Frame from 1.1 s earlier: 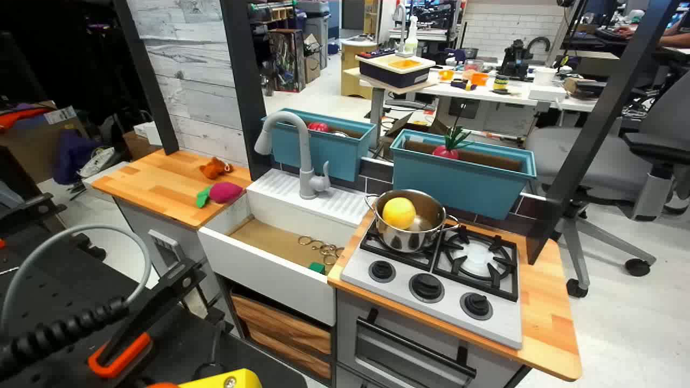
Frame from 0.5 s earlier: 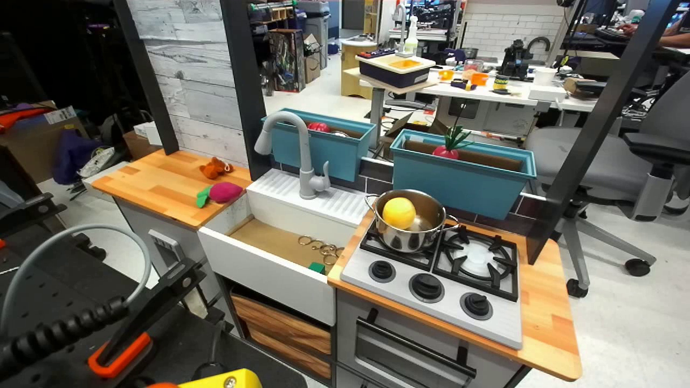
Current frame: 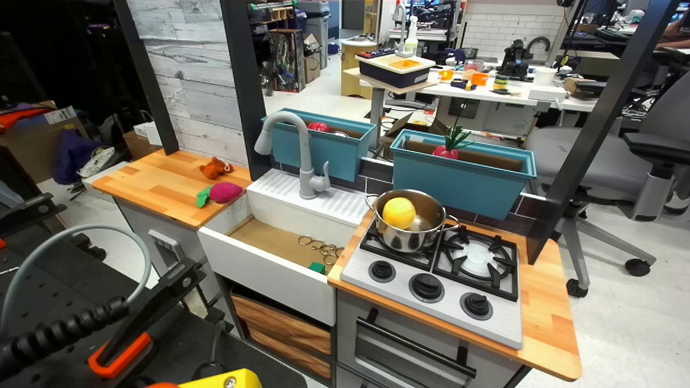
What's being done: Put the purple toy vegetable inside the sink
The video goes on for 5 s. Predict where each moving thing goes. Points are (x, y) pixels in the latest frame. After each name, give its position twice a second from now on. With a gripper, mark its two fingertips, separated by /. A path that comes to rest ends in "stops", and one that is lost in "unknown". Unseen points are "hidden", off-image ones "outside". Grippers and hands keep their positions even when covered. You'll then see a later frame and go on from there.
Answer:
gripper: outside outside outside (156, 35)/(136, 35) (199, 122)/(182, 111) (216, 164)/(202, 150) (220, 182)/(210, 166) (228, 192)/(220, 175) (233, 197)/(228, 185) (233, 192)/(232, 188) (234, 203)/(234, 200)

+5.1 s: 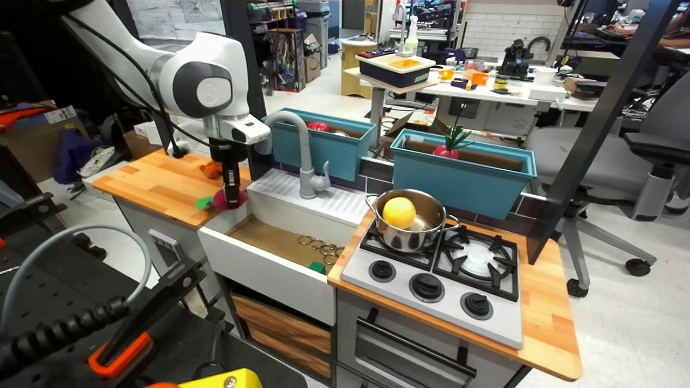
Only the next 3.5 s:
purple plush vegetable with green leaves: (225, 199) (241, 217) (267, 227) (279, 242) (284, 250) stops
gripper: (234, 209)/(234, 206) (249, 227)/(249, 224) (276, 237)/(276, 234) (287, 251)/(287, 247) (290, 261)/(290, 258) (289, 265)/(291, 252) (277, 261)/(279, 240) (249, 253)/(246, 235)

